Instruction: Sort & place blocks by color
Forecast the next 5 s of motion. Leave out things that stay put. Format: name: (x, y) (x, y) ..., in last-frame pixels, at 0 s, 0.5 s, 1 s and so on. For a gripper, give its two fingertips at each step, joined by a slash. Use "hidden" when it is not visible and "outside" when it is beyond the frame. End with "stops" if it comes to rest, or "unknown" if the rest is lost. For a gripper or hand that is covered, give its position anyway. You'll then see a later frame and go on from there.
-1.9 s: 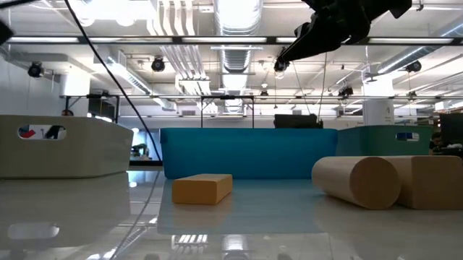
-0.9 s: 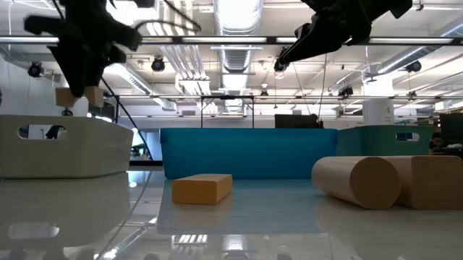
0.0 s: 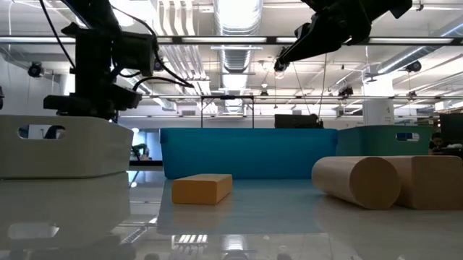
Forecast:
robot's left gripper: (95, 144)/(87, 147) (99, 142)/(91, 145) (131, 116)/(128, 118) (140, 104)/(136, 105) (150, 91)/(149, 89) (157, 64)/(161, 51) (58, 76)/(68, 53) outside outside outside outside

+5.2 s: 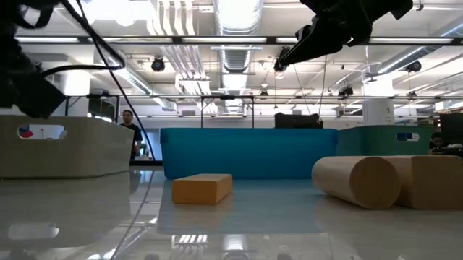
flat wooden block: hidden hidden (72, 95) (75, 136) hidden hidden hidden hidden hidden hidden hidden
robot's left gripper: outside outside (77, 96)/(70, 94) (82, 133)/(74, 133) (79, 149)/(69, 150) (95, 137)/(85, 140) (137, 91)/(132, 90) (171, 56)/(172, 51) (180, 40)/(181, 33) (180, 40)/(181, 34) (185, 39)/(187, 32)
robot's right gripper: (286, 58)/(282, 61) (287, 59)/(283, 61) (286, 59)/(282, 60) (287, 60)/(283, 62) (287, 59)/(282, 61) (287, 59)/(283, 61) (306, 73)/(302, 78) (388, 87)/(379, 95) outside/(441, 130) outside outside/(451, 129)

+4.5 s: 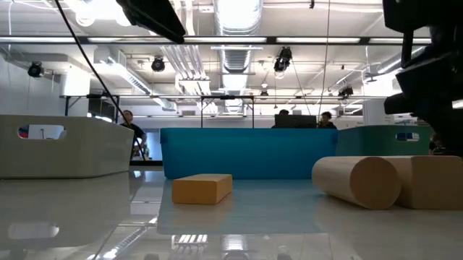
yellow block: hidden (452, 139) (331, 85) (304, 111) (289, 121) hidden hidden hidden hidden hidden hidden
green plastic bin: (382, 149) (382, 149) (382, 149) (382, 149) (382, 149) (382, 149) (382, 149) (382, 149) (382, 149) (382, 149) (367, 148)
robot's left gripper: (180, 40)/(181, 34) (185, 39)/(187, 32) (182, 34)/(190, 33) (175, 42)/(180, 44) (170, 46)/(176, 48) (170, 46)/(175, 49) (170, 47)/(175, 50) (170, 48)/(175, 50) (170, 48)/(175, 49) (170, 48)/(175, 50) (168, 53)/(173, 55)
robot's right gripper: outside outside/(451, 129) (332, 75)/(326, 78) (311, 109)/(306, 110) (290, 114)/(287, 116) (287, 143)/(284, 144) (292, 147)/(285, 148) (304, 84)/(302, 93) (404, 102)/(406, 113) outside outside

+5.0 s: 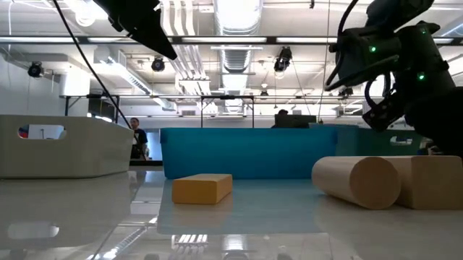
robot's left gripper: (168, 53)/(173, 55) (168, 53)/(173, 56) (168, 53)/(174, 55) (169, 52)/(175, 54) (169, 52)/(175, 54) (169, 52)/(175, 54) (171, 51)/(177, 52) (171, 51)/(177, 52) (180, 37)/(188, 33) (184, 25)/(192, 18) (184, 25)/(193, 17)
robot's right gripper: outside outside/(462, 170) (432, 127)/(433, 131) (332, 87)/(333, 90) (336, 122)/(338, 123) (336, 125)/(340, 125) (337, 77)/(338, 81) (358, 33)/(342, 54) (428, 37)/(370, 68) (440, 88)/(374, 99) (436, 101)/(372, 110)

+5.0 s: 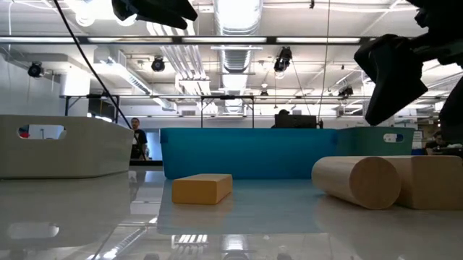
wooden cylinder: (356, 181) (356, 181) (356, 181) (356, 181) (356, 181) (350, 181) (321, 181) (283, 182) (258, 182) (253, 182) (247, 183)
thick rectangular wooden block: (420, 182) (419, 182) (417, 182) (416, 182) (416, 182) (411, 173) (371, 119) (285, 21) (254, 8) (251, 13) (248, 17)
robot's left gripper: (184, 25)/(193, 17) (184, 25)/(193, 17) (184, 25)/(193, 17) (185, 24)/(193, 17) (184, 24)/(193, 18) (185, 24)/(192, 18) (189, 18)/(196, 12) outside outside outside outside
robot's right gripper: (436, 101)/(372, 110) (382, 117)/(367, 117) (381, 118)/(381, 118) (438, 123)/(391, 133) (457, 139)/(376, 154) (416, 156)/(360, 166) (379, 96)/(345, 119) outside/(267, 9) outside/(243, 20) outside/(241, 26) outside/(239, 29)

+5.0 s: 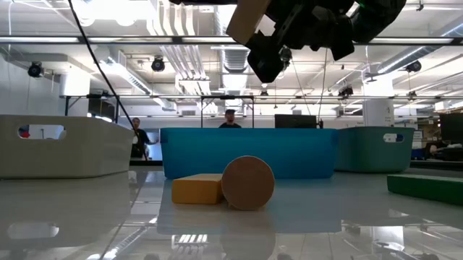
thick rectangular wooden block: (248, 17) (249, 20) (254, 21) (238, 37) (146, 92) (74, 131) (65, 136) stops
robot's left gripper: outside (254, 1)/outside (253, 10)/(256, 9) (249, 20)/(250, 20) (141, 86)/(142, 88) (86, 118)/(84, 120) (79, 128)/(74, 131) (81, 131)/(75, 134) stops
robot's right gripper: outside/(239, 29) outside/(239, 31) outside/(245, 29) outside/(241, 38) (275, 6)/(259, 44) (276, 11)/(261, 45) (276, 12)/(261, 45) (277, 14)/(262, 47) (277, 15)/(262, 48) (276, 14)/(262, 48) outside/(304, 47)

